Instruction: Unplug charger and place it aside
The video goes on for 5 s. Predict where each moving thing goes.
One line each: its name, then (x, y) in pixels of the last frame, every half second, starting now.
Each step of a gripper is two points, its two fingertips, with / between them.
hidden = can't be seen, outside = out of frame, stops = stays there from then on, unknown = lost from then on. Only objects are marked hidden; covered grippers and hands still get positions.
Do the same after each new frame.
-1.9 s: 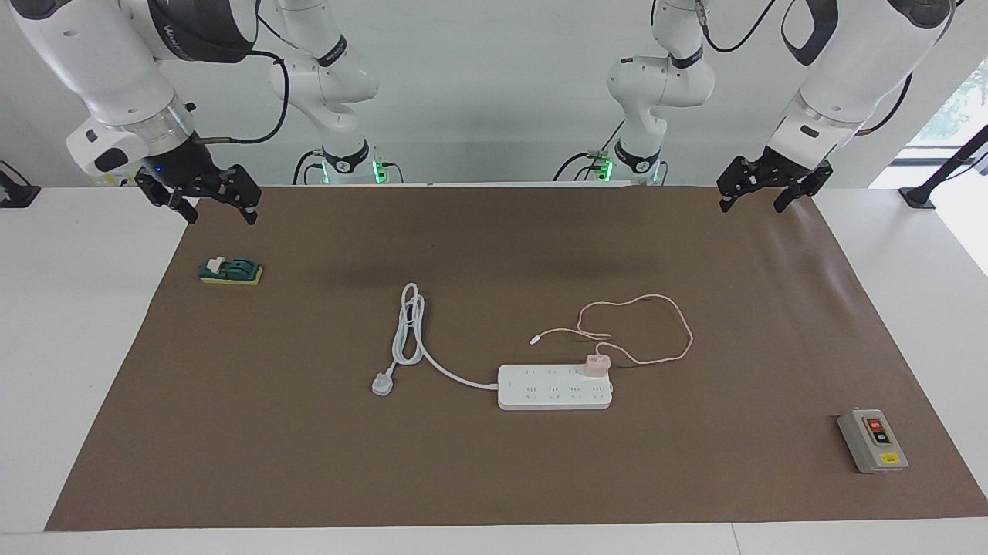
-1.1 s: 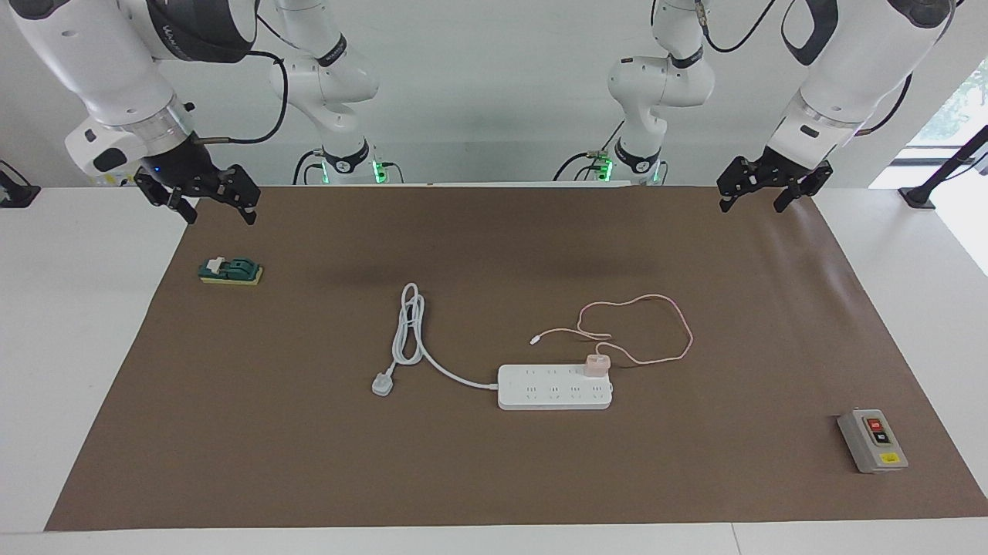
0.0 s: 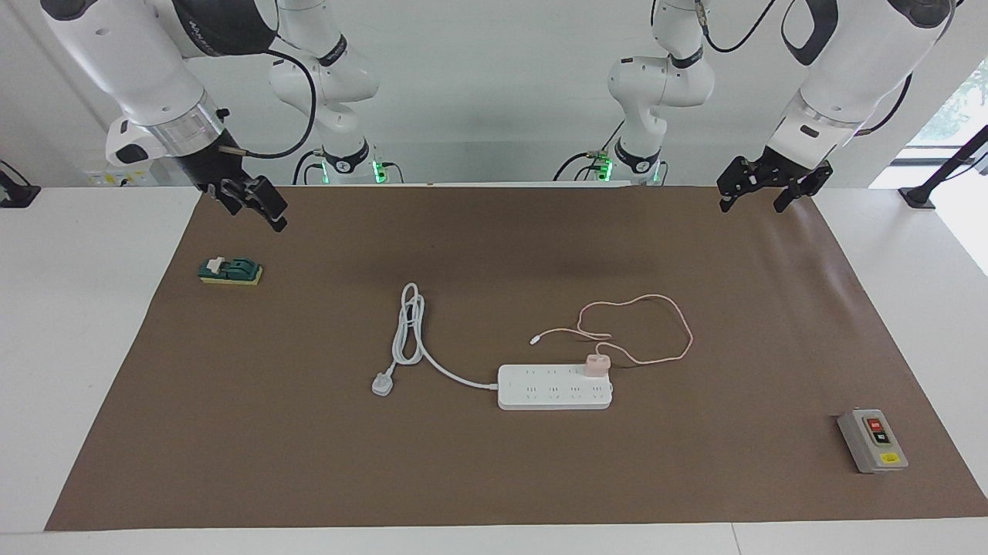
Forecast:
robot's left gripper: (727, 207)/(777, 207) (727, 207)/(777, 207) (727, 207)/(777, 207) (727, 207)/(777, 207) (727, 206)/(777, 206) (722, 204)/(771, 202) (706, 212)/(743, 193) (677, 268)/(687, 232) (659, 349)/(652, 304) (641, 385)/(628, 341) (618, 387)/(607, 343)
robot's right gripper: (237, 211)/(280, 226) (286, 214)/(308, 244) (355, 248)/(363, 288) (424, 279)/(425, 322) (467, 324)/(470, 367) (488, 342)/(491, 383) (498, 353)/(501, 394) (506, 357)/(508, 398) (511, 363)/(514, 403) stops

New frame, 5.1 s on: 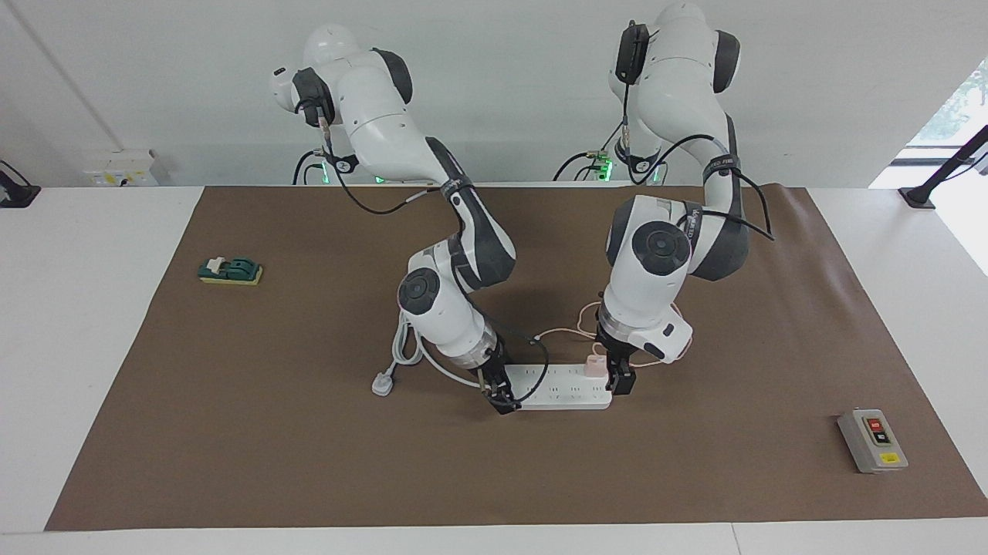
pink charger with cable: (597, 365) (597, 365) (597, 365) (597, 365) (597, 365) (597, 365) (598, 364) (616, 340) (625, 332) (641, 307) (675, 282)
robot's left gripper: (614, 387)/(604, 343) (608, 382)/(599, 340) (605, 381)/(596, 340) (598, 376)/(592, 344) (597, 372)/(595, 358) (597, 372)/(595, 358) (597, 371)/(595, 357) (616, 343)/(615, 329) (625, 335)/(628, 322) (634, 308)/(644, 298) (666, 278)/(679, 274)
robot's right gripper: (509, 367)/(516, 407) (509, 368)/(515, 407) (510, 369)/(515, 407) (510, 369)/(515, 407) (510, 369)/(515, 407) (510, 369)/(515, 407) (510, 369)/(515, 407) (510, 369)/(515, 407) (510, 369)/(515, 408) (501, 363)/(505, 404) (486, 349)/(489, 392)

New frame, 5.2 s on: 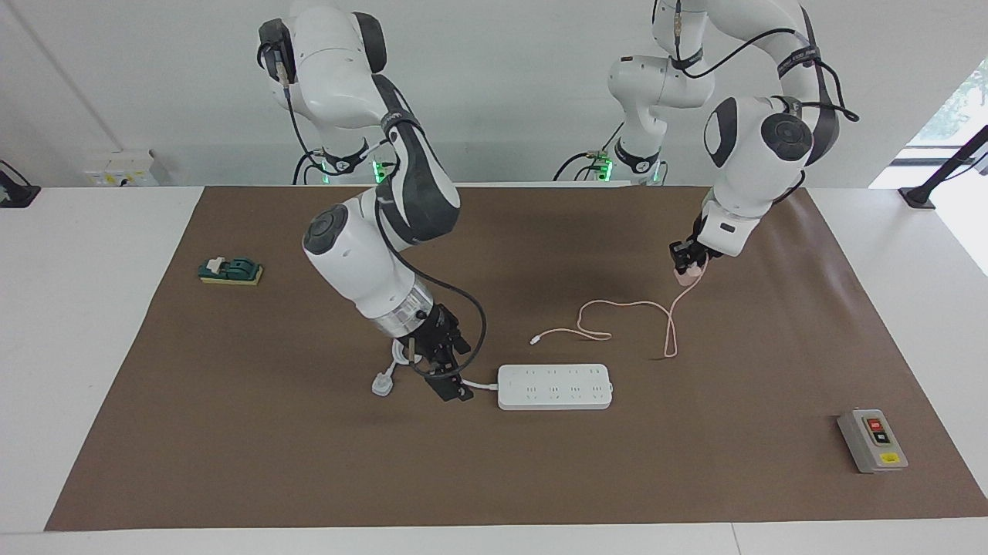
robot's left gripper: (679, 272)/(692, 268) (678, 271)/(690, 269) (666, 274)/(677, 274) (671, 276)/(687, 276) (675, 273)/(709, 275) (721, 254)/(759, 251) (754, 217)/(795, 209) (751, 213)/(794, 205) (745, 221)/(790, 215) stops
robot's right gripper: (475, 351)/(477, 393) (387, 338)/(418, 366) (312, 322)/(356, 337) (278, 271)/(329, 278) (265, 240)/(319, 248) (251, 218)/(308, 223) (243, 192)/(300, 196) (232, 189)/(287, 193) (231, 180)/(286, 183) stops

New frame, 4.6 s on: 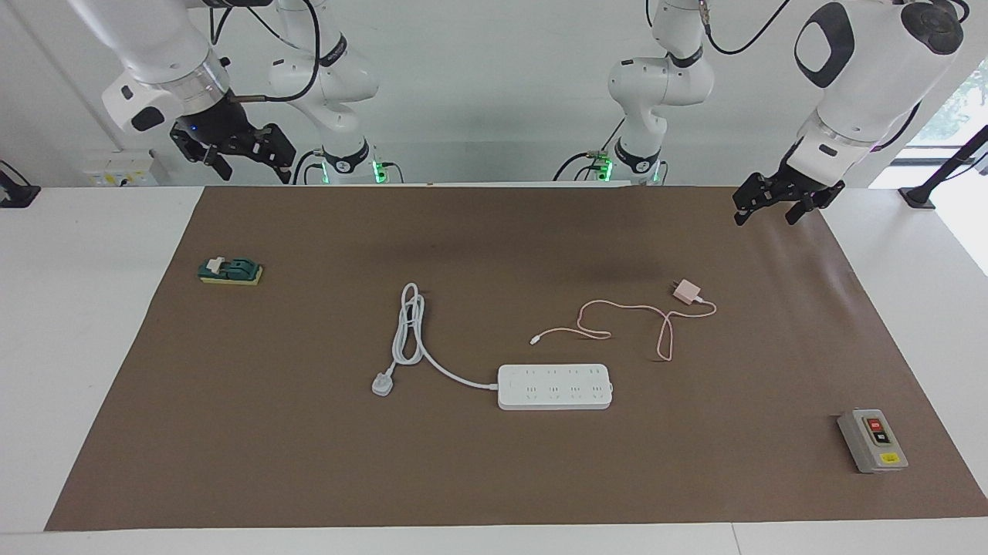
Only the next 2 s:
robot's right gripper: (231, 175)/(286, 179) (227, 175)/(282, 179) (225, 175)/(279, 179) (208, 181)/(265, 180) (209, 182)/(265, 181)

